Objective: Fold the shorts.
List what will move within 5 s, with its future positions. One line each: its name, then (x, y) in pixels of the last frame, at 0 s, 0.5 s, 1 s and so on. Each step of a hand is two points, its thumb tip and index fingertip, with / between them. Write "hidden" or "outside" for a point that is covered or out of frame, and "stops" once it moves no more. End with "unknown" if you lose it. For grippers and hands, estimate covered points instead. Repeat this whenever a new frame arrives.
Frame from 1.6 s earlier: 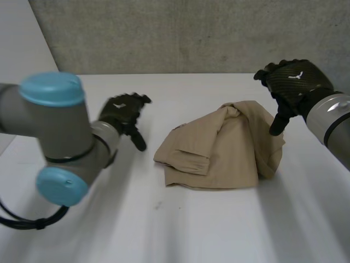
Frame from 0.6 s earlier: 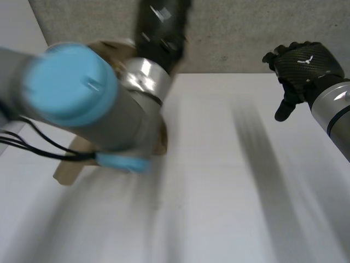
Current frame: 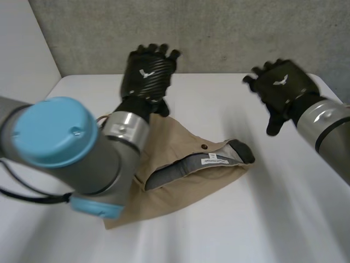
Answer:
khaki shorts: (164, 167) (170, 159) (177, 150) (183, 145) (182, 153) (182, 155) (182, 154) (178, 141) (168, 109) (159, 77) (182, 107)
left robot hand: (166, 114)/(177, 53) (139, 132)/(148, 74) (113, 150)/(119, 94) (97, 171)/(102, 118) (115, 205)/(126, 154) (121, 226)/(133, 179) (121, 228)/(133, 183) (120, 228)/(132, 183) outside outside (116, 56)/(115, 44)
right robot hand: (271, 133)/(245, 80) (257, 113)/(238, 72) (242, 93)/(231, 64) (237, 91)/(230, 69) (253, 155)/(233, 124) (265, 169)/(244, 142) (260, 161)/(246, 143) (270, 133)/(259, 121) (299, 75)/(290, 65) (328, 16)/(320, 9) (289, 58)/(286, 46)

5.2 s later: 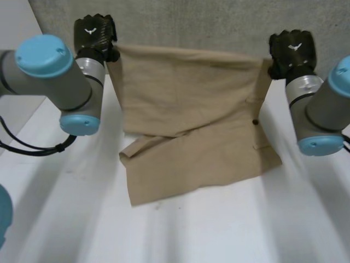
khaki shorts: (191, 119) (193, 131) (194, 140) (193, 140) (193, 139) (193, 139) (192, 139) (192, 139) (193, 139) stops
left robot hand: (116, 56)/(115, 44) (134, 137)/(139, 107) (148, 205)/(159, 162) (148, 214)/(157, 178) (145, 204)/(151, 175) (142, 194)/(145, 172) (138, 195)/(142, 173) (137, 193)/(142, 174) (136, 196)/(142, 175) (135, 198)/(142, 175) (131, 199)/(138, 179)
right robot hand: (273, 74)/(272, 60) (277, 129)/(265, 107) (278, 172)/(260, 145) (270, 166)/(258, 146) (269, 162)/(259, 145) (269, 158)/(260, 144) (269, 158)/(261, 145) (269, 158)/(261, 145) (270, 160)/(261, 146) (270, 163)/(261, 148) (271, 168)/(261, 154)

